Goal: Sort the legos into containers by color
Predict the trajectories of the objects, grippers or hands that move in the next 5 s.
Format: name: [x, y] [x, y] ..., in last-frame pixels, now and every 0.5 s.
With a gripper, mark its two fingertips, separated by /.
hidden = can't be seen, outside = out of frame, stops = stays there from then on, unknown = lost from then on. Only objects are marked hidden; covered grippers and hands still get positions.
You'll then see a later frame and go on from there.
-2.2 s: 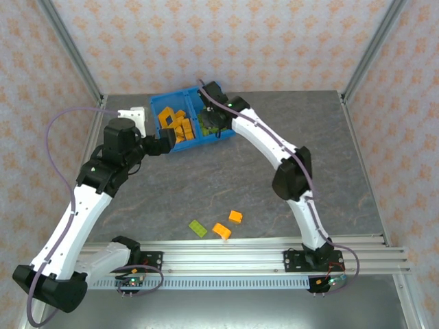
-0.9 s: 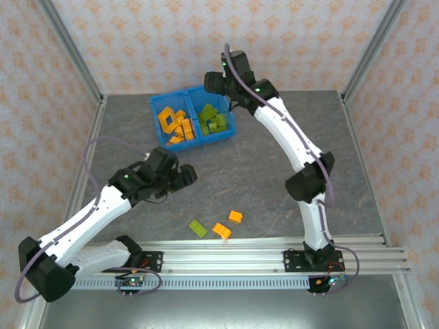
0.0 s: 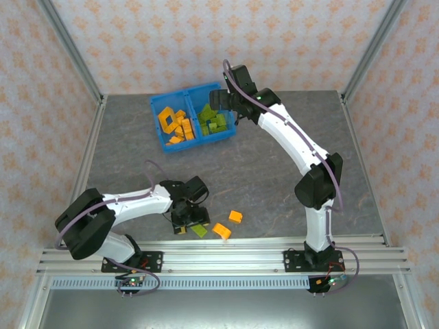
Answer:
flat green lego brick: [198, 228] [200, 224] [204, 185] [208, 146] [213, 108] [214, 106] stops
small orange lego brick: [235, 217] [235, 217] [235, 217] [235, 217] [235, 217] [235, 217] [235, 217] [235, 217] [239, 217] [227, 191] [208, 154]
robot's left gripper: [187, 231]/[205, 225] [196, 221]/[203, 219] [199, 126]/[207, 124] [201, 103]/[208, 102] [203, 97]/[213, 94] [202, 89]/[217, 81] [175, 95]/[200, 94] [166, 126]/[192, 127] [167, 127]/[192, 128] [160, 125]/[187, 125] [116, 127]/[147, 119]
robot's right gripper: [215, 99]/[239, 97] [218, 100]/[242, 98] [239, 107]/[265, 107] [257, 117]/[284, 120] [257, 117]/[284, 120] [250, 135]/[276, 135] [229, 195]/[247, 184] [228, 216]/[240, 203] [235, 218]/[242, 210] [232, 203]/[238, 199] [187, 129]/[194, 127]

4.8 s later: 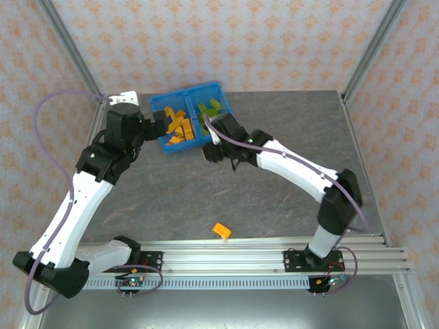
small orange lego brick: [208, 154] hidden hidden [174, 139] [174, 139] [174, 139] [174, 139] [174, 139] [174, 139] hidden [174, 139]
long orange lego brick: [222, 231] [222, 231] [222, 231] [222, 231] [222, 231] [222, 231] hidden hidden hidden hidden [180, 130]
robot's left gripper: [129, 119]/[159, 114] [112, 134]/[143, 126] [116, 139]/[146, 131] [124, 144]/[153, 136] [188, 174]/[212, 181] [215, 215]/[233, 232] [216, 223]/[233, 241] [216, 223]/[226, 235] [210, 175]/[223, 184] [184, 108]/[200, 111] [168, 123]/[182, 121]
robot's right gripper: [208, 152]/[214, 149] [174, 125]/[181, 124] [167, 128]/[176, 128] [167, 123]/[180, 122] [210, 108]/[234, 107] [224, 122]/[248, 121] [224, 122]/[249, 121] [223, 120]/[248, 119] [228, 119]/[253, 118] [249, 114]/[277, 117] [255, 119]/[283, 123]

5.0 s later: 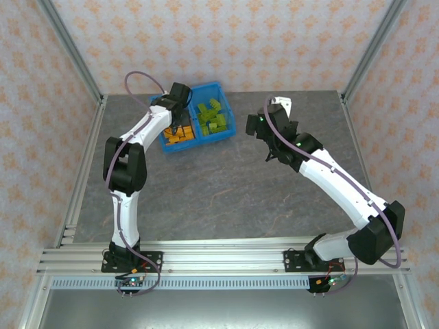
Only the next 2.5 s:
robot's left gripper: [168, 123]/[182, 121] [166, 120]/[184, 116] [129, 120]/[156, 111] [113, 158]/[138, 149] [123, 163]/[147, 158] [131, 155]/[156, 152]
robot's right gripper: [255, 119]/[283, 123] [256, 120]/[284, 124] [276, 130]/[303, 136] [301, 140]/[324, 149] [306, 155]/[329, 163] [305, 151]/[328, 159]

